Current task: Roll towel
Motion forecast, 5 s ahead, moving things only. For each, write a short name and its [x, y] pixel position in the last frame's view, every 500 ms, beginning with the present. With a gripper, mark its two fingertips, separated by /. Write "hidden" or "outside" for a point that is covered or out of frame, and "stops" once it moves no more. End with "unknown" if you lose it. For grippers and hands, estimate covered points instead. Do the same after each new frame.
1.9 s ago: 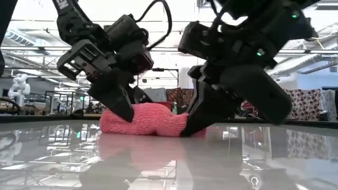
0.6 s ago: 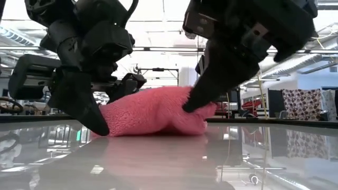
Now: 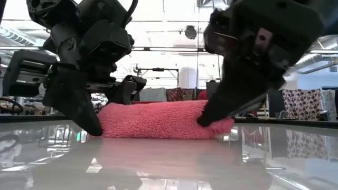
pink towel: [161, 121] [166, 117] [166, 115] [166, 115] [168, 113] [172, 113] [173, 114] [166, 116] [160, 117] [154, 118] [152, 118]
robot's left gripper: [128, 132]/[97, 137] [128, 132]/[98, 136] [134, 98]/[111, 110] [131, 99]/[104, 117] [133, 129]/[115, 140] [124, 135]/[121, 136] [129, 123]/[127, 123] [130, 116]/[128, 115] [128, 112]/[127, 111] [137, 119]/[121, 112] [140, 98]/[119, 102]
robot's right gripper: [202, 122]/[202, 122] [207, 125]/[207, 126] [196, 112]/[196, 114] [194, 114]/[195, 115] [193, 109]/[193, 112] [235, 70]/[225, 94] [238, 49]/[217, 51] [203, 114]/[190, 92] [197, 132]/[196, 118] [196, 142]/[196, 142] [188, 134]/[188, 134]

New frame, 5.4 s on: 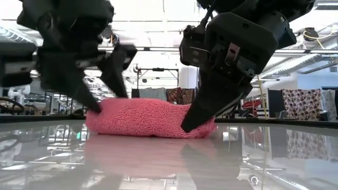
pink towel: [150, 119] [151, 121] [161, 116] [159, 116] [153, 119] [150, 119] stops
robot's left gripper: [130, 98]/[104, 107] [121, 132]/[93, 142] [119, 135]/[117, 136] [123, 125]/[121, 124] [118, 124]/[117, 122] [124, 129]/[117, 123] [130, 92]/[117, 77] [120, 23]/[106, 12] [98, 16]/[86, 5] [94, 57]/[88, 49] [94, 61]/[88, 54]
robot's right gripper: [187, 132]/[187, 133] [185, 130]/[185, 131] [188, 99]/[187, 104] [211, 69]/[199, 71] [185, 99]/[181, 93] [183, 142]/[181, 136] [185, 82]/[182, 85] outside/[226, 0] outside/[273, 2] [295, 50]/[284, 53] [289, 53]/[279, 54]

